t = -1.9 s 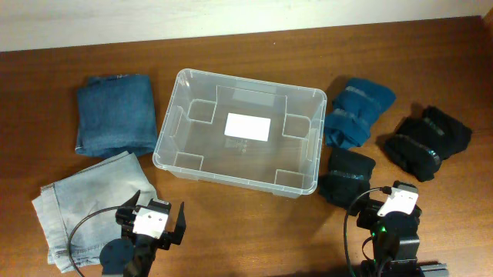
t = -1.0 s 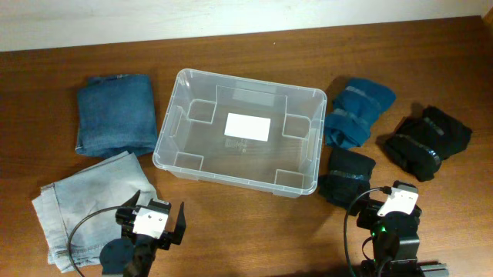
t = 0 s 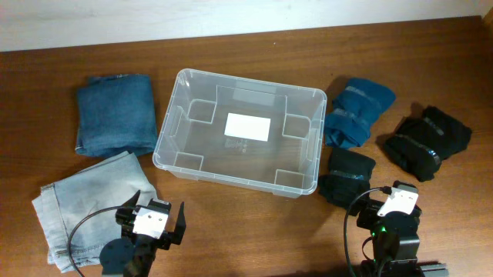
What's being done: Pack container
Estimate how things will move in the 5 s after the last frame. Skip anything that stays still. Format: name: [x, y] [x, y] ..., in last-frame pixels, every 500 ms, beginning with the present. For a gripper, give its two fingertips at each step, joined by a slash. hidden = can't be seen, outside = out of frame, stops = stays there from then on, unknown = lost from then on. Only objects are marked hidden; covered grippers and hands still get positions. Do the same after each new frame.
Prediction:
left gripper: [139, 191]/[183, 202] [139, 191]/[183, 202] [142, 190]/[184, 203] [144, 189]/[186, 203] [139, 179]/[172, 197] [133, 167]/[154, 190] [122, 163]/[133, 190] [91, 192]/[94, 219] [61, 222]/[55, 248] [58, 227]/[50, 253] [63, 225]/[53, 251]

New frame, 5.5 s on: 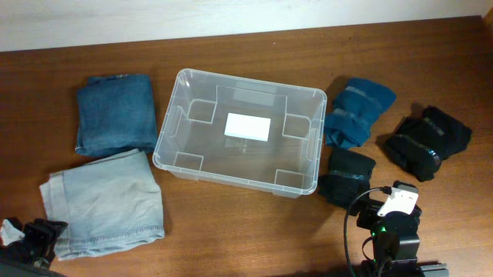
folded light blue jeans: [105, 205] [114, 202] [123, 198] [126, 196] [132, 185] [124, 178] [73, 155] [180, 118] [276, 91] [283, 105] [286, 119]
clear plastic bin: [242, 132] [242, 132] [242, 132] [243, 131] [249, 129] [252, 128] stops
left gripper: [67, 224]/[55, 250] [76, 219]/[67, 249] [85, 214]/[78, 248] [88, 211]/[83, 242] [97, 206]/[93, 212] [92, 193]/[88, 200] [53, 145]/[49, 154] [148, 104]/[145, 112] [238, 74]/[235, 81] [268, 85]/[264, 92] [287, 94]/[283, 102]

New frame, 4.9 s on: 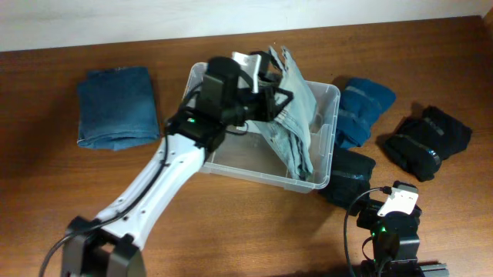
folded light blue jeans: [290, 115] [271, 135] [266, 134] [264, 134] [264, 134] [264, 134] [264, 134] [264, 134] [264, 134] [265, 131] [265, 128]
folded dark blue jeans: [118, 109] [118, 109] [118, 109] [118, 109] [118, 109] [120, 110] [122, 112] [118, 71] [230, 103] [238, 103] [253, 104]
left gripper: [292, 94]/[288, 101] [270, 97]/[265, 106] [132, 98]/[130, 109] [82, 108]/[80, 120] [92, 125]/[87, 135] [92, 125]/[88, 134] [93, 125]/[89, 132] [100, 80]/[96, 90] [216, 92]/[213, 99] [228, 90]/[225, 97] [244, 91]/[241, 98]

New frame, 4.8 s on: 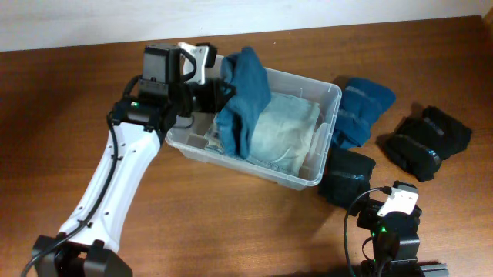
folded light blue jeans: [265, 129] [266, 127] [266, 125] [266, 125] [266, 125] [264, 126] [252, 121] [238, 114] [227, 109] stops
folded dark blue jeans: [243, 102] [267, 106] [253, 112] [240, 113] [240, 113] [239, 113] [229, 111] [216, 107] [206, 104] stops
clear plastic bin: [255, 120] [256, 117] [256, 117] [256, 117] [256, 117] [254, 118] [243, 114] [229, 109] [219, 105] stops
left gripper: [235, 88]/[232, 95] [258, 94]/[255, 101] [237, 106]/[235, 116] [139, 83]/[143, 103] [166, 97]/[163, 109] [177, 108]/[174, 114] [170, 112]/[168, 119] [158, 114]/[157, 123] [151, 118]/[150, 129] [153, 117]/[155, 129] [130, 76]/[131, 103]

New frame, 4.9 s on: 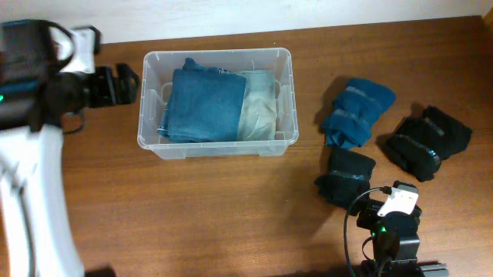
taped blue garment bundle: [357, 112] [357, 112] [357, 112] [356, 109] [353, 103] [350, 97] [277, 72] [260, 102] stops
left gripper: [134, 74]/[135, 97] [111, 85]/[116, 127] [102, 89]/[109, 138] stops
right gripper: [364, 191]/[417, 202] [344, 194]/[384, 187] [340, 154]/[357, 134] [347, 119]/[351, 99] [354, 108]/[356, 94] [360, 97]/[362, 89] [284, 82]/[285, 75] [260, 89]/[261, 82] [348, 78]/[359, 62] [398, 109]/[405, 92] [439, 151]/[437, 134]

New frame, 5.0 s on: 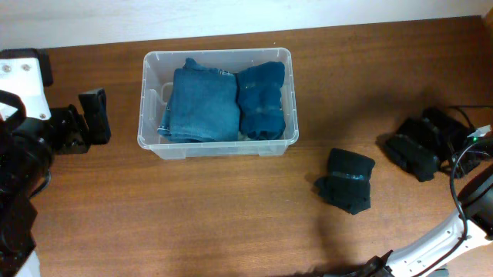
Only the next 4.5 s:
large taped black garment bundle: [428, 143] [410, 140] [270, 86] [233, 94] [242, 102] stops
small taped black garment bundle: [347, 180] [347, 180] [347, 180] [347, 180] [347, 180] [347, 180] [346, 157] [345, 128] [293, 114] [209, 109]
right gripper: [439, 151]/[437, 134] [423, 140]/[422, 132] [274, 92]/[274, 84] [231, 100]/[230, 92] [287, 85]/[285, 75] [388, 164]/[365, 134] [389, 159]/[372, 136] [365, 135]/[361, 123] [303, 119]/[304, 112] [216, 111]/[216, 103]

